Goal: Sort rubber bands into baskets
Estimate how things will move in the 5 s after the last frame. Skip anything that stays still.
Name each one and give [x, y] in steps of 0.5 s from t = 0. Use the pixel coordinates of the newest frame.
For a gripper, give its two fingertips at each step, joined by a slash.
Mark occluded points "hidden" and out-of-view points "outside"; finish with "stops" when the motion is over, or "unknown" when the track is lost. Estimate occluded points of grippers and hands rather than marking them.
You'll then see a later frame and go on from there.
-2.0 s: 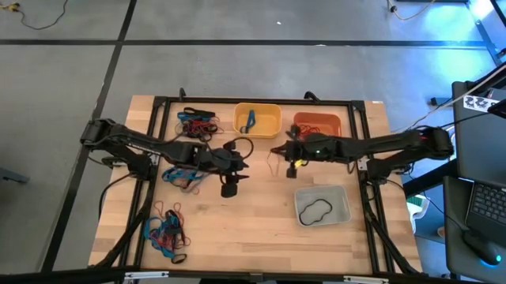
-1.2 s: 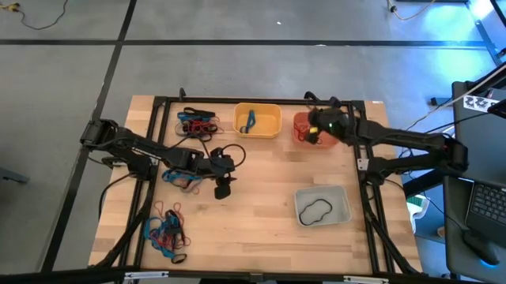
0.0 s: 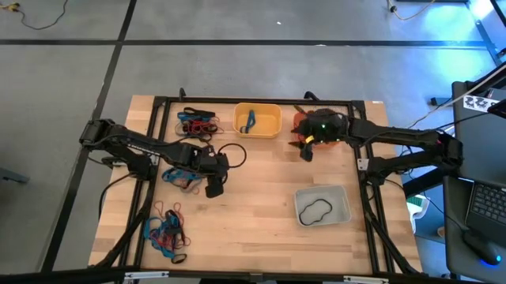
thin red rubber band: [191, 187] hidden hidden hidden hidden hidden hidden [243, 183] [250, 177] [255, 172] [258, 171]
robot's left gripper: [220, 171]/[222, 179] [196, 181]/[196, 189] [188, 184]/[188, 192] [189, 185]/[189, 192] [187, 188]/[187, 189] [198, 190]/[198, 190] [225, 186]/[225, 187] [243, 178]/[243, 179] [252, 165]/[252, 165] [257, 164]/[258, 165] [257, 164]/[258, 165]
robot's right gripper: [288, 144]/[290, 133] [278, 161]/[278, 150] [277, 162]/[277, 151] [276, 162]/[276, 150] [276, 162]/[276, 150] [276, 162]/[276, 150] [275, 161]/[275, 150] [271, 165]/[270, 153] [264, 176]/[262, 164] [259, 174]/[257, 162] [257, 175]/[255, 164]

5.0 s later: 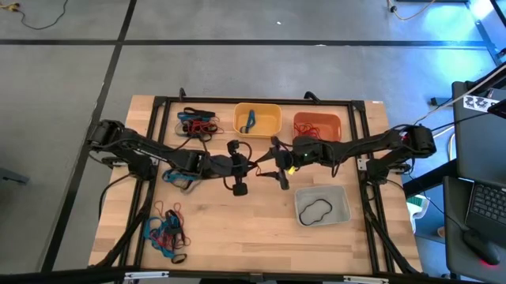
thin red rubber band: [258, 171] [258, 171] [260, 168] [275, 154] [298, 137] [307, 133] [309, 133] [308, 133] [308, 133] hidden hidden
robot's left gripper: [258, 164]/[258, 165] [258, 164]/[258, 164] [256, 163]/[257, 170] [247, 170]/[248, 178] [245, 171]/[247, 179] [245, 171]/[247, 179] [246, 171]/[247, 179] [245, 171]/[247, 179] [233, 169]/[235, 177] [211, 167]/[214, 174] [207, 170]/[211, 176]
robot's right gripper: [257, 176]/[255, 164] [256, 171]/[256, 170] [256, 170]/[256, 169] [274, 147]/[274, 146] [302, 120]/[302, 119] [316, 111]/[317, 110] [317, 118]/[319, 115] [313, 127]/[321, 120] [297, 130]/[301, 122] [282, 141]/[284, 131] [280, 141]/[282, 132]

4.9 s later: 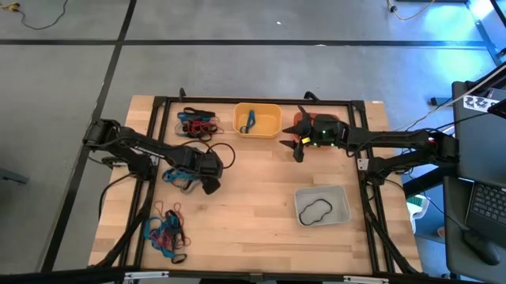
blue rubber band: [185, 176] [185, 176] [189, 176] [207, 177] [236, 176] [249, 154] [252, 125] hidden [263, 122] stops
blue rubber band: [191, 182] [191, 181] [194, 180] [210, 180] [233, 178] stops
robot's left gripper: [207, 170]/[211, 176] [208, 172]/[210, 176] [217, 175]/[217, 176] [231, 177]/[231, 178] [246, 172]/[246, 172] [252, 153]/[252, 153] [254, 123]/[255, 124] [253, 108]/[254, 109] [251, 118]/[254, 124] [249, 148]/[250, 156] [243, 172]/[242, 181]

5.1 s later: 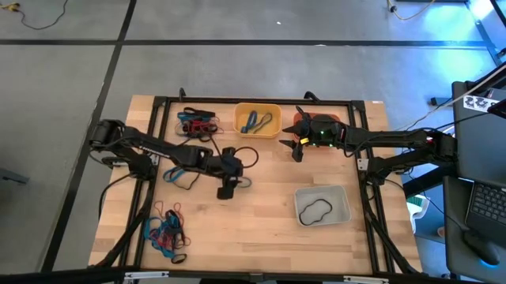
blue rubber band: [233, 177] [233, 177] [233, 177] [237, 174] [248, 166] [256, 143] [259, 129] stops
robot's left gripper: [242, 172]/[242, 183] [236, 174]/[235, 186] [234, 170]/[233, 182] [234, 176]/[234, 182] [241, 171]/[241, 172] [258, 136]/[258, 138] [257, 115]/[257, 117] [250, 117]/[252, 125] [232, 143]/[233, 150] [198, 159]/[201, 165] [185, 168]/[189, 173]

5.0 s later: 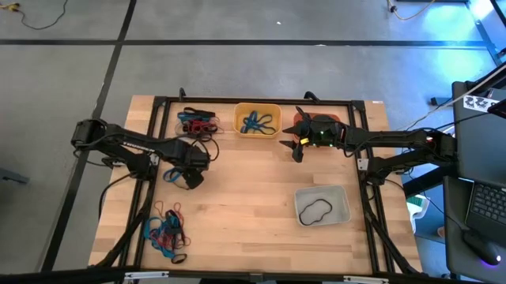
thick blue rubber band: [179, 170] [180, 169] [182, 168] hidden [245, 127] [252, 119] [254, 118] [258, 121] stops
black rubber band: [187, 177] [187, 177] [187, 177] [192, 175] [195, 174] [195, 174] [195, 174] [195, 174] [195, 174] [197, 174] [206, 176]
robot's left gripper: [185, 168]/[189, 173] [187, 169]/[190, 175] [194, 171]/[194, 172] [214, 156]/[214, 157] [246, 131]/[246, 132] [253, 111]/[253, 112] [248, 111]/[252, 118] [241, 130]/[243, 138] [212, 162]/[214, 170] [203, 172]/[206, 178] [202, 175]/[205, 180]

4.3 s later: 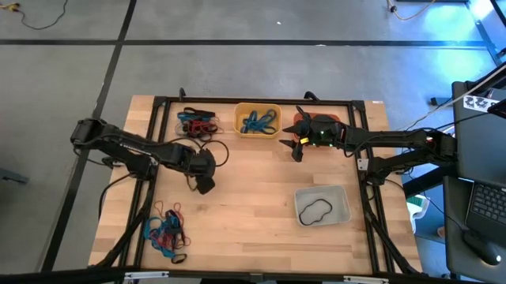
black rubber band: [195, 174] [203, 175] [211, 177] [220, 178] [244, 174] [255, 170] [259, 169] [262, 167] [265, 168] [274, 170] [292, 182]
robot's left gripper: [203, 170]/[207, 176] [201, 174]/[204, 179] [212, 179]/[212, 179] [230, 175]/[230, 175] [250, 171]/[250, 171] [262, 166]/[262, 166] [266, 158]/[266, 158] [266, 156]/[266, 157] [264, 156]/[265, 163] [247, 171]/[247, 179] [246, 173]/[246, 182]
robot's right gripper: [280, 140]/[283, 131] [280, 140]/[283, 131] [279, 141]/[283, 131] [278, 155]/[278, 145] [269, 168]/[267, 150] [262, 175]/[260, 158] [255, 178]/[253, 160] [252, 171]/[252, 168] [253, 170]/[253, 170] [268, 168]/[268, 167] [298, 185]/[298, 184]

